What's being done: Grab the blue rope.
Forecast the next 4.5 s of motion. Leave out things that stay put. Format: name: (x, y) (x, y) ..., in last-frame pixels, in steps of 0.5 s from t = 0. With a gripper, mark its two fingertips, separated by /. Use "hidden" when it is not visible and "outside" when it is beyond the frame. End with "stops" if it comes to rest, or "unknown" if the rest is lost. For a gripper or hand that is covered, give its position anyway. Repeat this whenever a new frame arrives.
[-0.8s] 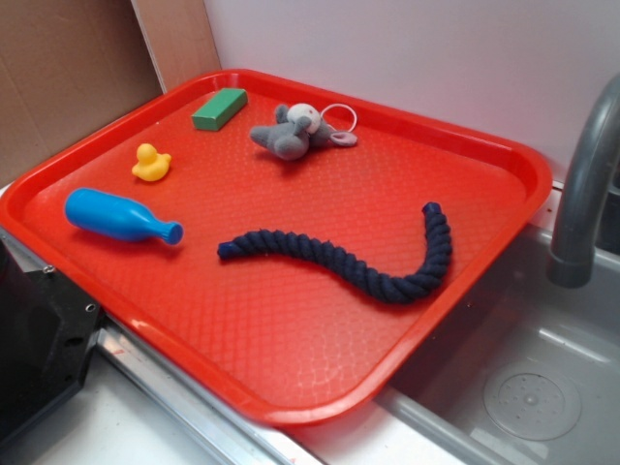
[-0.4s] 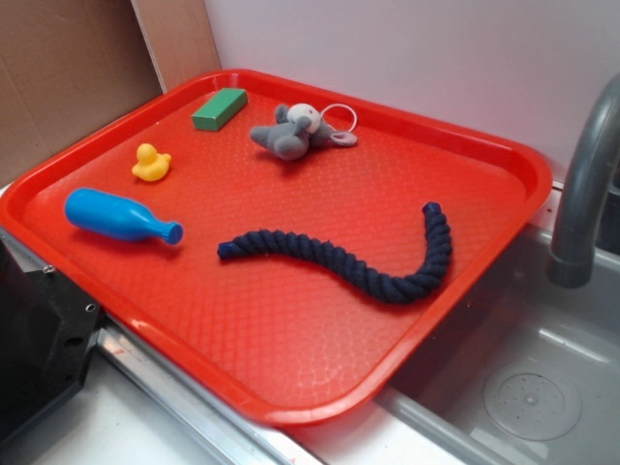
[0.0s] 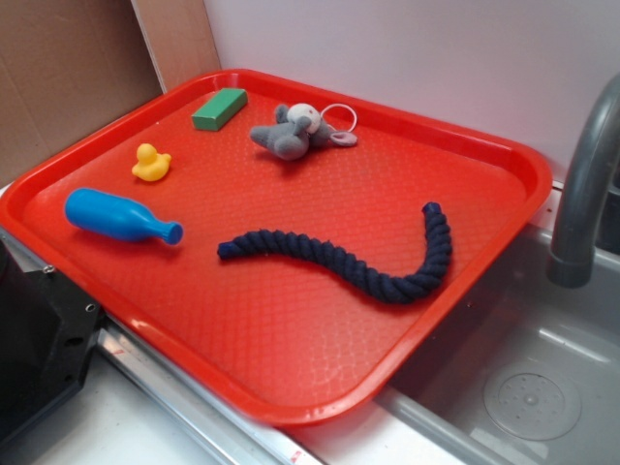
dark blue rope: (360, 272) (360, 272) (360, 272) (360, 272) (360, 272) (360, 272) (360, 272) (360, 272) (360, 272) (365, 232)
robot's right gripper: outside outside (217, 27)/(231, 83) (223, 39)/(229, 100) (285, 120)/(270, 181) (263, 183)/(256, 239) (264, 210)/(261, 264) (253, 234)/(254, 283) (252, 244)/(255, 268) (241, 183)/(256, 202)

